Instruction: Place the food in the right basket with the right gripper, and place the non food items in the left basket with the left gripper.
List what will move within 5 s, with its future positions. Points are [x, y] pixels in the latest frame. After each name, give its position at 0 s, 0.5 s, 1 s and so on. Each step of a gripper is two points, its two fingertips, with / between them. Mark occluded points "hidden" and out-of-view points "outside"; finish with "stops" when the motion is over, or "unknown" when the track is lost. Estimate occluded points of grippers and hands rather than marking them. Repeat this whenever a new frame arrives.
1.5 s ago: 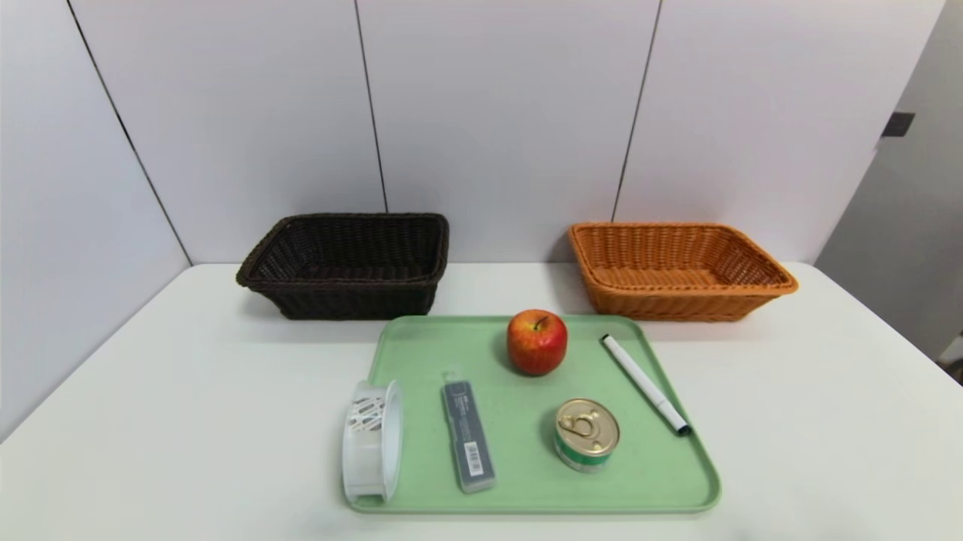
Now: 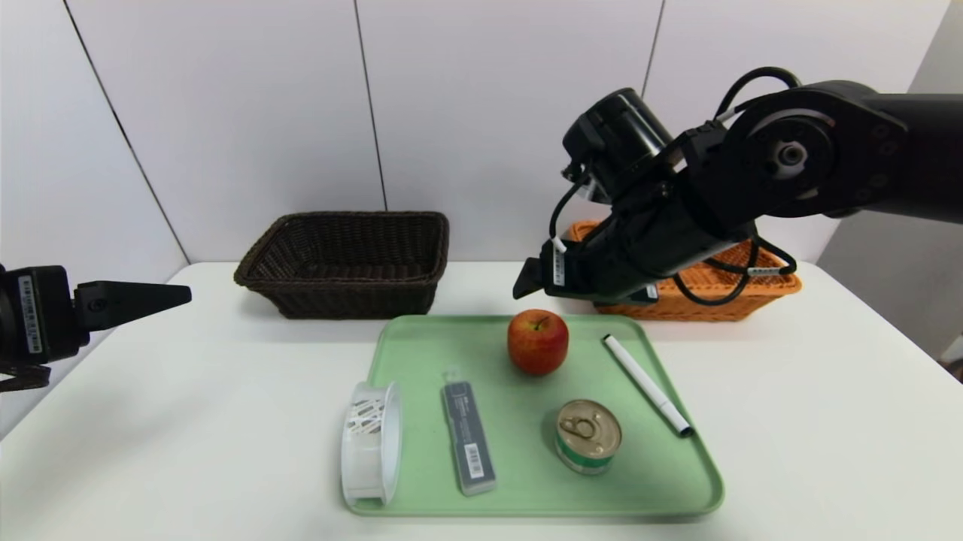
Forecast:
red apple: [537, 341] [537, 341] [537, 341] [537, 341] [537, 338] [557, 318] [615, 276] [674, 233] [684, 237] [671, 261] [671, 261]
robot's left gripper: [94, 306]/[184, 291] [115, 295]/[202, 286] [172, 289]/[256, 283] [218, 287]/[299, 285] [226, 289]/[306, 288] [224, 289]/[305, 288] [232, 292]/[312, 293] [243, 297]/[322, 299] [240, 296]/[320, 298] [240, 299]/[320, 301] [238, 304]/[319, 307]
robot's right gripper: [522, 296]/[598, 302] [510, 311]/[585, 316] [505, 322]/[577, 326] [502, 339]/[572, 341] [510, 348]/[561, 348] [505, 313]/[558, 315] [597, 174]/[649, 186] [672, 195]/[719, 210] [661, 241]/[708, 254] [655, 233]/[710, 249] [619, 198]/[696, 213]

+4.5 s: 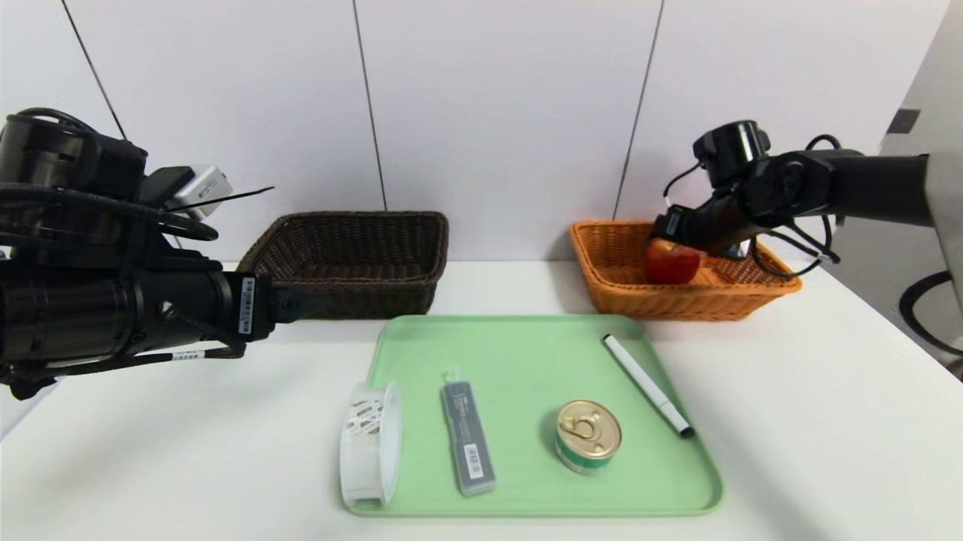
robot's left gripper: [240, 298]/[320, 300] [239, 304]/[319, 307] [230, 307]/[312, 309] [221, 315]/[304, 318] [216, 323]/[301, 326] [213, 322]/[298, 326] [212, 321]/[297, 325] [211, 322]/[297, 327] [211, 327]/[296, 332] [215, 328]/[299, 333] [222, 330]/[305, 336]
robot's right gripper: [655, 237]/[709, 252] [618, 191]/[693, 207] [673, 353]/[769, 342] [727, 481]/[814, 447] [704, 532]/[769, 472] outside/[740, 480] outside/[734, 480] outside/[723, 467] outside/[690, 451] [620, 519]/[676, 442] [597, 502]/[656, 438]

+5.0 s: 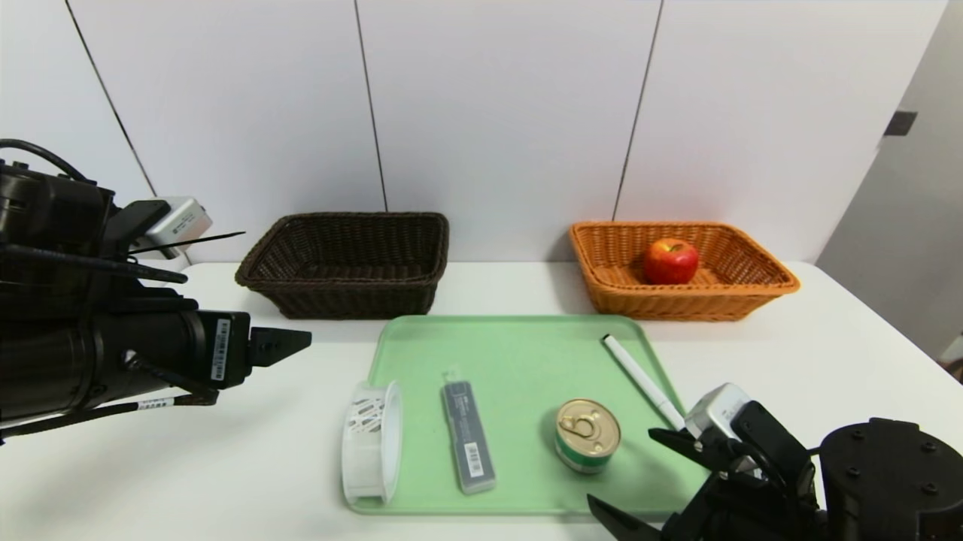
green can with gold lid: [587, 434] [587, 434] [587, 434] [587, 434] [587, 434] [587, 434] [587, 434] [590, 428] [582, 367] [582, 255] [615, 186]
robot's left gripper: [222, 330]/[305, 336] [226, 332]/[308, 338] [230, 334]/[312, 340] [235, 335]/[317, 343] [234, 337]/[316, 344] [242, 339]/[323, 349] [241, 341]/[323, 352] [243, 342]/[324, 352] [244, 344]/[325, 355] stops
robot's right gripper: [597, 502]/[656, 438] [578, 488]/[638, 431] [575, 480]/[636, 428] [574, 478]/[635, 429] [559, 460]/[621, 416] [558, 463]/[619, 420] [551, 451]/[613, 413] [565, 440]/[601, 419] [554, 389]/[592, 372] [545, 256]/[585, 250] [599, 174]/[637, 176]

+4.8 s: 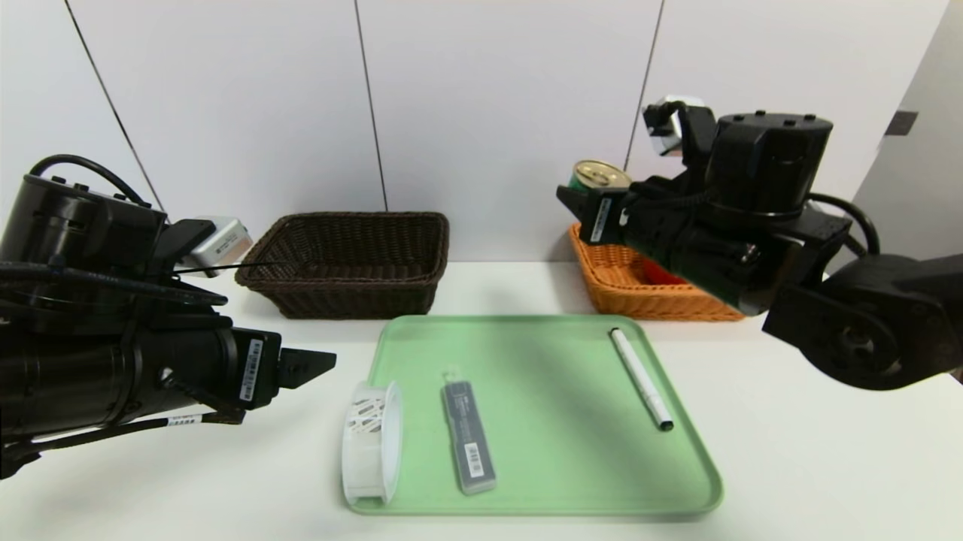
green can with gold lid: [599, 185] [638, 188] [633, 225] [626, 242] [622, 268] stops
robot's left gripper: [249, 345]/[330, 357] [253, 344]/[334, 356] [253, 347]/[334, 359] [255, 348]/[335, 361] [256, 347]/[336, 359] [253, 342]/[334, 354] [246, 337]/[328, 348] [239, 329]/[322, 340] [234, 328]/[317, 339] [229, 332]/[313, 343] [226, 335]/[311, 347]
robot's right gripper: [570, 194]/[609, 192] [620, 192]/[656, 195] [615, 222]/[648, 227] [609, 238]/[640, 242] [603, 241]/[647, 247] [606, 193]/[660, 203] [626, 176]/[699, 188] [654, 283]/[739, 286] [614, 325]/[695, 329] [588, 354]/[663, 355] [586, 363]/[659, 365]

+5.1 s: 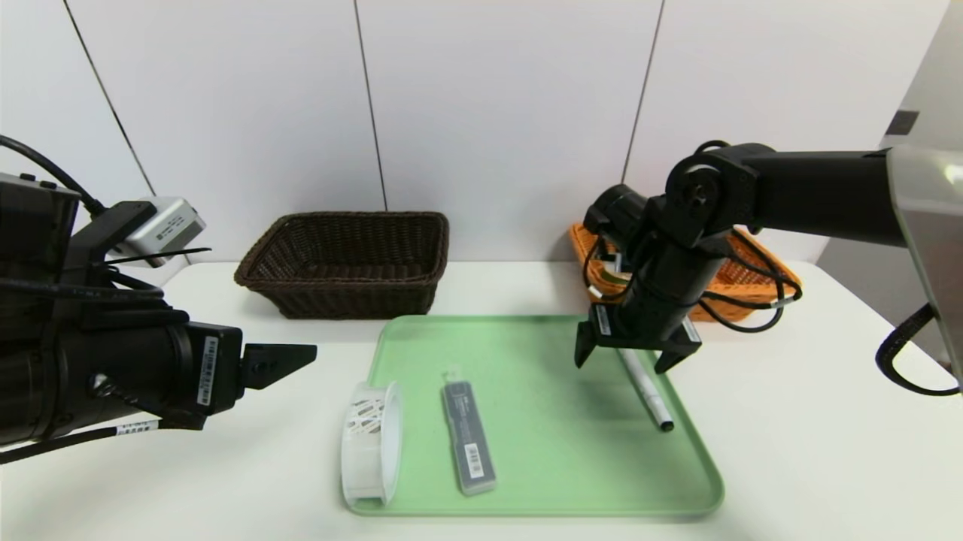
white marker pen: [641, 379] [641, 379] [640, 379] [635, 379] [630, 379] [621, 379] [598, 369] [524, 286] [465, 222] [420, 174] [412, 186]
robot's left gripper: [227, 337]/[311, 349] [228, 337]/[312, 349] [228, 337]/[312, 349] [227, 336]/[311, 348] [223, 337]/[308, 349] [217, 328]/[303, 339] [215, 325]/[301, 336] [215, 352]/[300, 366] [212, 363]/[297, 377] [206, 372]/[292, 387] [207, 373]/[293, 385]
robot's right gripper: [586, 365]/[658, 367] [583, 372]/[655, 374] [583, 373]/[655, 375] [583, 375]/[654, 376] [590, 378]/[647, 378] [614, 381]/[620, 381] [603, 381]/[609, 381] [536, 331]/[542, 330] [454, 194]/[460, 194] [415, 162]/[421, 162] [408, 198]/[413, 197]

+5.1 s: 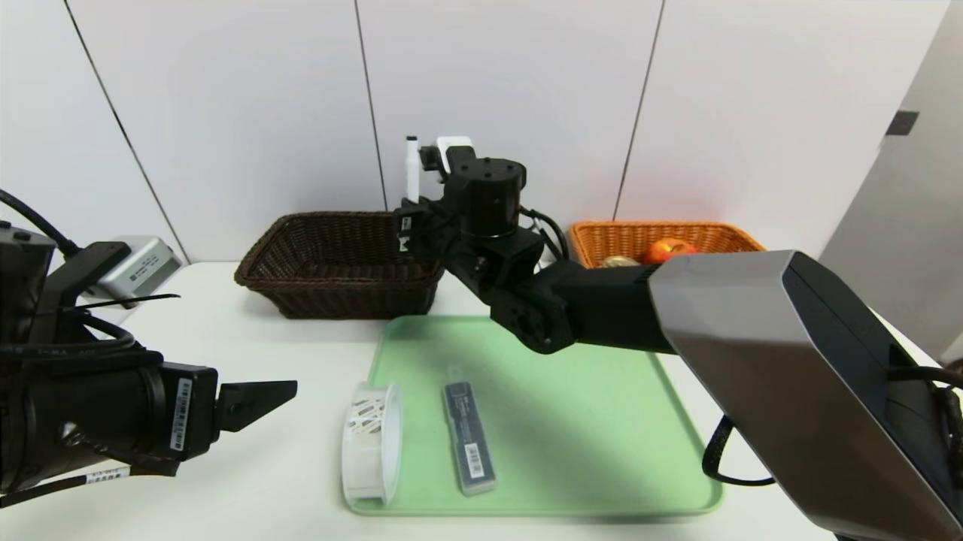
white marker pen: [412, 194] [412, 252] stops
robot's left gripper: [206, 373]/[292, 384] [210, 359]/[296, 369] [207, 345]/[293, 354] [179, 335]/[272, 344] [127, 307]/[232, 312] [144, 333]/[247, 343] [193, 317]/[287, 323] [200, 326]/[295, 329] [205, 335]/[303, 344] [246, 341]/[349, 346] [286, 383]/[394, 391]
robot's right gripper: [410, 201]/[415, 200] [389, 211]/[429, 205] [412, 186]/[468, 181] [484, 192]/[548, 183] [572, 218]/[648, 200] [604, 238]/[680, 218] [618, 240]/[693, 244] [654, 272]/[735, 267] [754, 334]/[847, 318] [830, 354]/[939, 349] [821, 341]/[928, 339]

